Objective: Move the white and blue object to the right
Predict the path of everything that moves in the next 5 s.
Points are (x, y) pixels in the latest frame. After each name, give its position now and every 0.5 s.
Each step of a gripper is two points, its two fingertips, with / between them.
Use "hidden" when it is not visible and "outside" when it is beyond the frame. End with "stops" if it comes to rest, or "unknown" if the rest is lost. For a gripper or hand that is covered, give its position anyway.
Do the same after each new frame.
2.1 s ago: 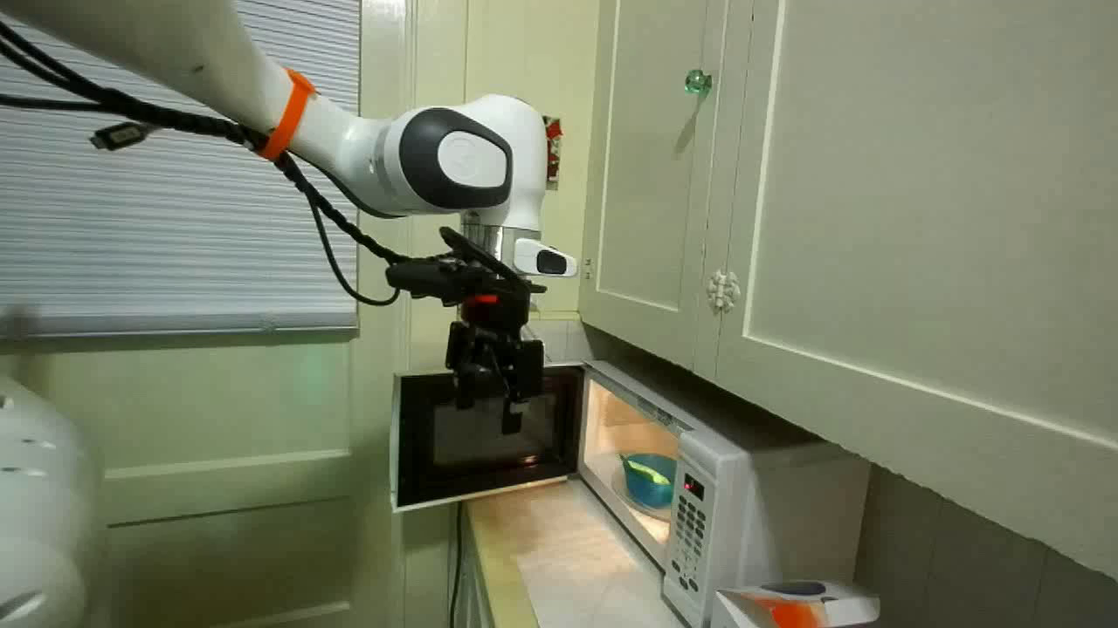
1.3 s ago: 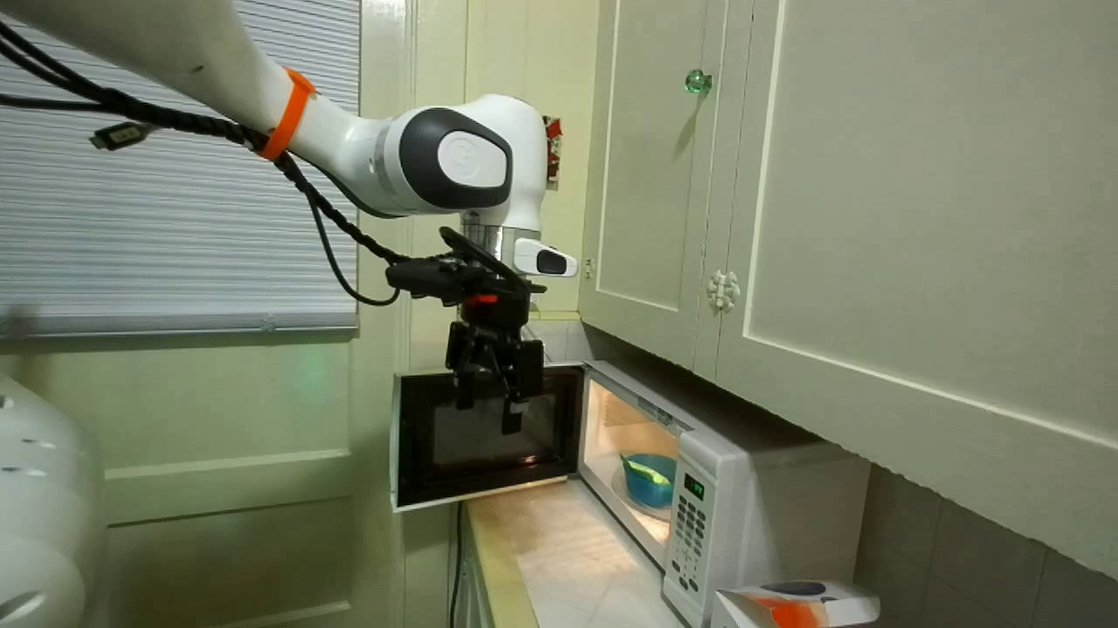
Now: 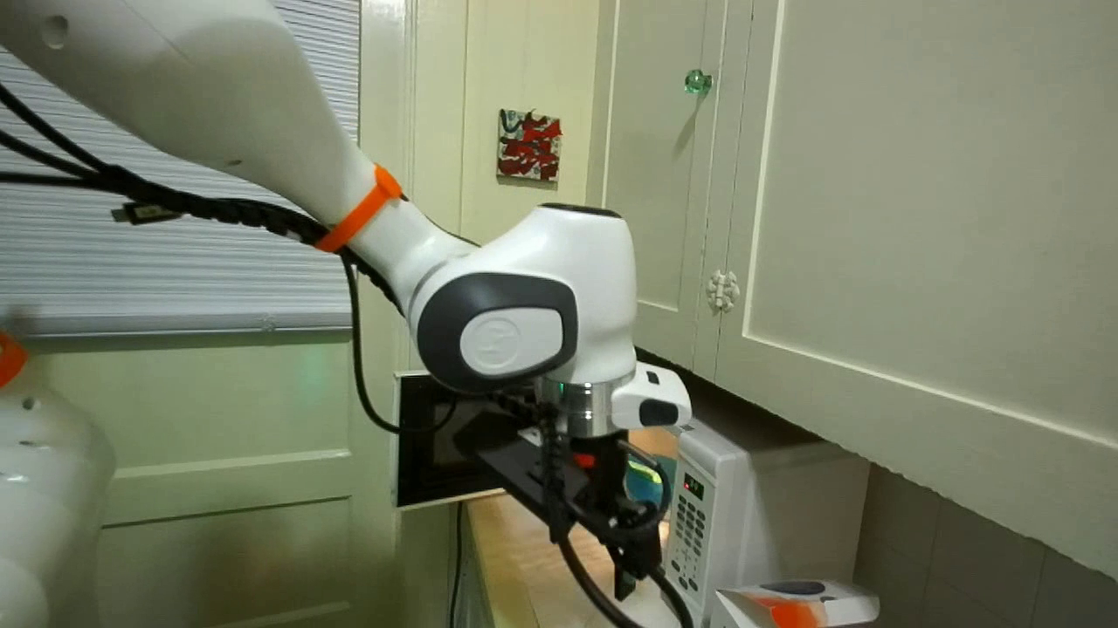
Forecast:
gripper: (624, 591)/(562, 542) (630, 610)/(566, 559) outside/(602, 601) outside outside outside outside outside outside outside outside

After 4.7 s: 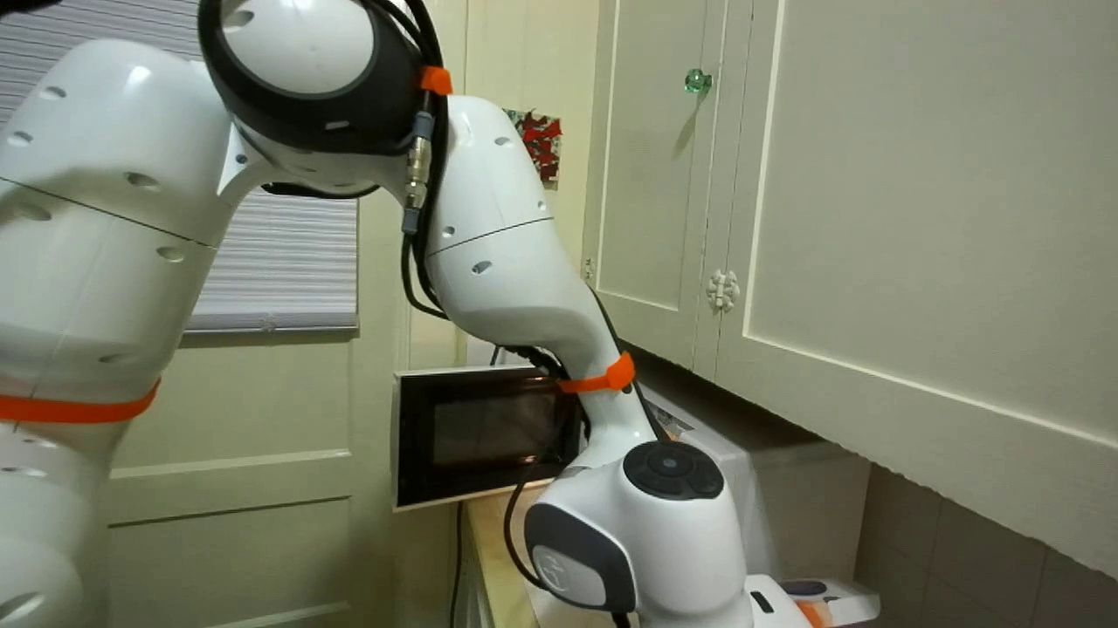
gripper: outside outside outside outside outside outside outside outside/(712, 607) (745, 610)/(670, 540) (771, 600)/(698, 530) (775, 576)/(739, 545)

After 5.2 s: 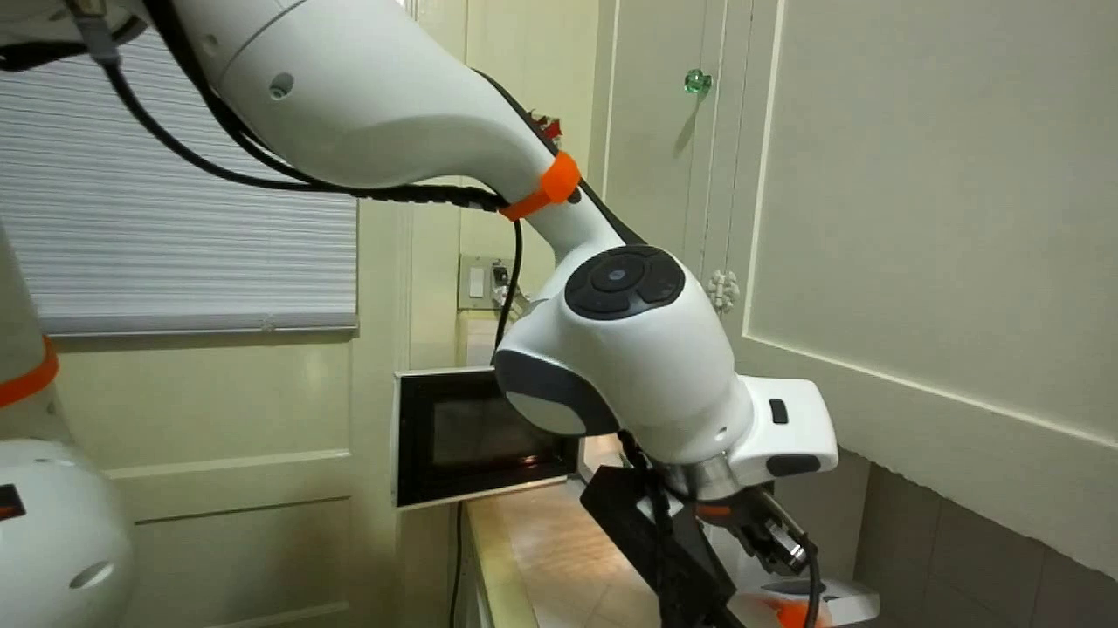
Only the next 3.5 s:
white, blue and orange carton: (797, 611) (797, 611) (797, 611) (811, 618) stops
gripper: (773, 564)/(754, 549) (782, 559)/(781, 559) (801, 605)/(800, 604) outside outside outside outside outside

